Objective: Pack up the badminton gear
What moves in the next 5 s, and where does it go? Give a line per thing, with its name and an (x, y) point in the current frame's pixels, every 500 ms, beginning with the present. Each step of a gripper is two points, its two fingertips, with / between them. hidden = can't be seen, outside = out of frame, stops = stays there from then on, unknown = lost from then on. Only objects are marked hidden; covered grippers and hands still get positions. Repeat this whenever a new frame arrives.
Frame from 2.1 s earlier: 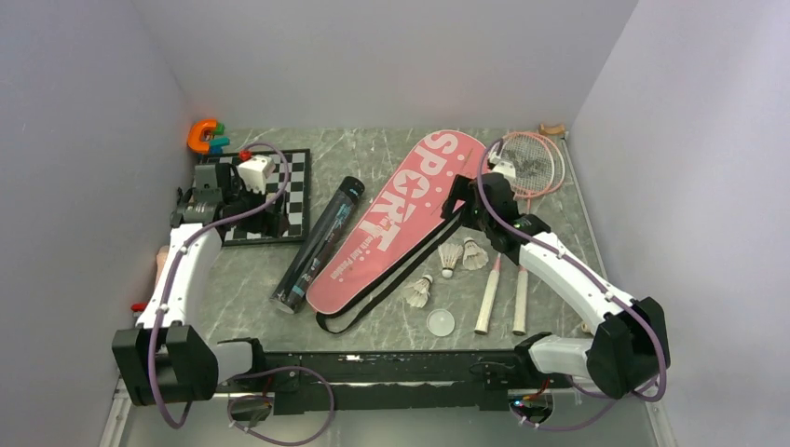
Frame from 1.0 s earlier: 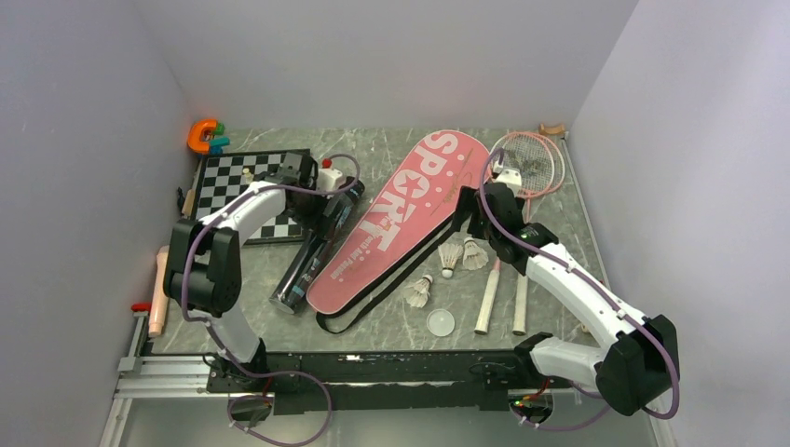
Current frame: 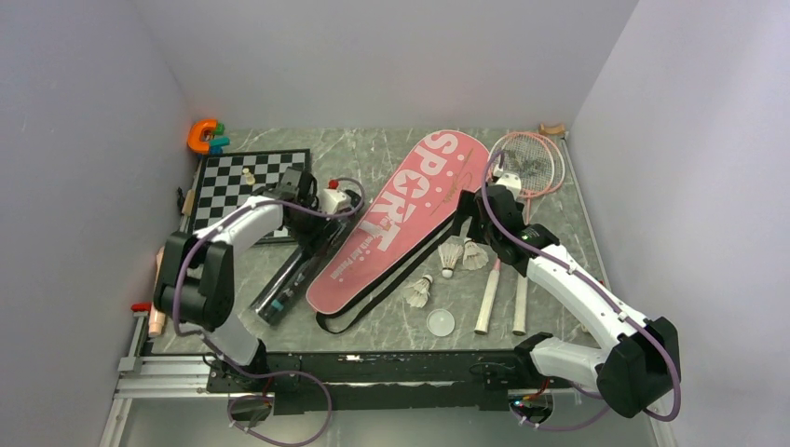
black shuttlecock tube: (307, 256) (296, 296) (299, 296) (298, 298) (288, 299) (274, 302) (265, 307) (267, 312) (272, 308) (278, 300) (279, 299)
white feather shuttlecock: (418, 291) (418, 291) (418, 291) (418, 291) (418, 291) hidden hidden hidden hidden (398, 297) (378, 308)
robot's left gripper: (310, 238)/(326, 254) (306, 281)/(313, 304) (319, 285)/(322, 318) (317, 287)/(321, 312) (306, 284)/(311, 310) (292, 288)/(295, 317) (292, 292)/(294, 322) (296, 296)/(296, 327) (304, 293)/(303, 322) (309, 283)/(310, 312) (312, 283)/(312, 313)
robot's right gripper: (456, 222)/(491, 230) (452, 224)/(487, 230) (451, 228)/(486, 234) (444, 239)/(480, 242) (426, 270)/(461, 266) (413, 301)/(443, 290) (412, 295)/(435, 288) (422, 290)/(432, 287) (419, 277)/(419, 277) (405, 296)/(405, 296) (381, 299)/(381, 299)

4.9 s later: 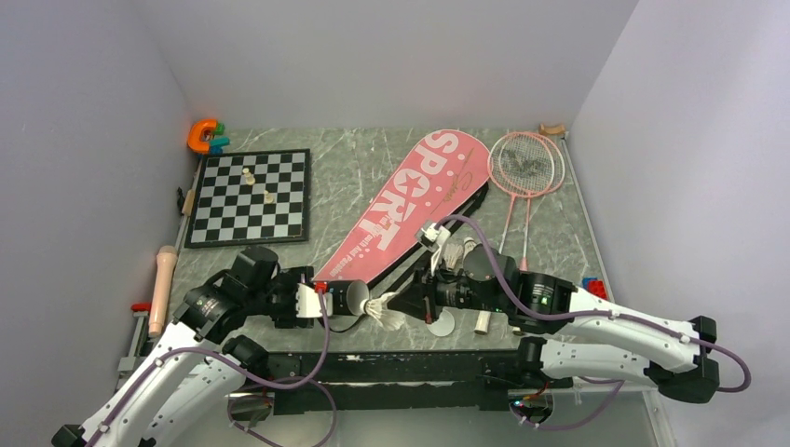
white feather shuttlecock: (384, 310) (362, 300) (360, 295) (358, 290) hidden hidden hidden hidden hidden hidden hidden
robot's right gripper: (388, 303)/(389, 303) (363, 297)/(367, 292) (362, 288)/(380, 270) (367, 292)/(387, 274) (351, 288)/(371, 272) (365, 272)/(388, 255) (432, 236)/(463, 243) (454, 236)/(482, 249) (436, 219)/(460, 223) (433, 232)/(452, 233) (435, 252)/(447, 252)

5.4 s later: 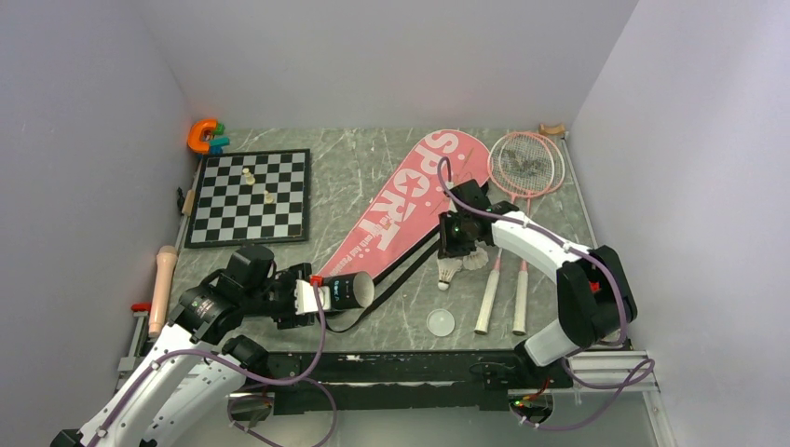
white feather shuttlecock: (448, 270) (451, 286) (459, 294) (454, 281) (407, 264) (390, 267) (395, 266) (383, 274) (367, 280) (361, 280) (360, 280)
robot's right gripper: (439, 256)/(445, 256) (437, 278)/(447, 278) (447, 289)/(454, 289) (453, 282)/(453, 282) (405, 251)/(405, 251) (384, 268)/(385, 268) (397, 262)/(398, 262) (379, 273)/(379, 273) (357, 279)/(358, 279) (369, 271)/(385, 262) (371, 276)/(391, 269)

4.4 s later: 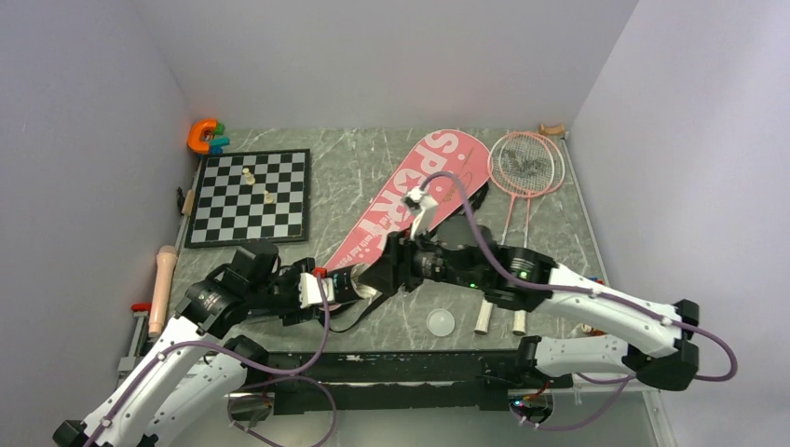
white feather shuttlecock: hidden hidden (474, 254) (474, 254) (474, 254) (474, 254) (475, 254) (463, 255) (429, 261) (396, 269) (371, 274)
robot's right gripper: (359, 277)/(375, 268) (374, 273)/(393, 265) (363, 278)/(384, 271) (355, 276)/(380, 267) (438, 242)/(466, 253) (461, 253)/(482, 273) (469, 247)/(480, 260) (475, 245)/(476, 245) (421, 252)/(421, 252) (407, 280)/(407, 280) (379, 284)/(379, 284)

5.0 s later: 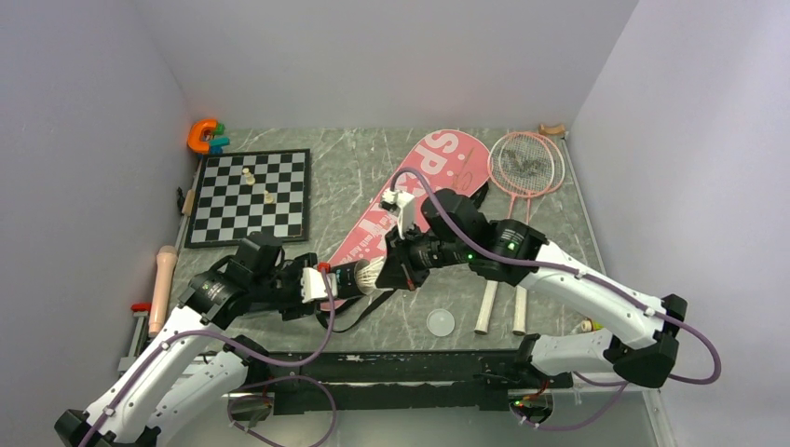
robot's right gripper: (377, 283)/(377, 283) (356, 282)/(361, 277) (377, 274)/(388, 262) (374, 277)/(396, 264) (359, 276)/(379, 267) (374, 260)/(399, 252) (415, 311)/(441, 308) (412, 330)/(432, 327) (416, 328)/(427, 327) (427, 322)/(427, 322) (423, 318)/(431, 317)

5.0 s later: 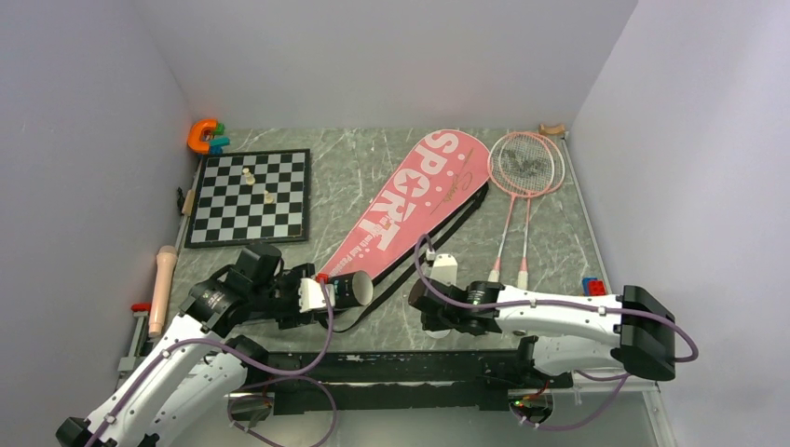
translucent round tube lid: (438, 325) hidden hidden (395, 283) (367, 289) (362, 289) (361, 291) (362, 291) (359, 290) (355, 288) (355, 274)
robot's right gripper: (423, 318)/(431, 317) (421, 325)/(429, 324) (421, 317)/(421, 317) (387, 288)/(387, 288) (360, 298)/(360, 298) (358, 294)/(358, 294) (351, 295)/(355, 287) (366, 291)/(368, 285) (360, 289)/(360, 289) (348, 289)/(348, 289) (353, 277)/(354, 276)

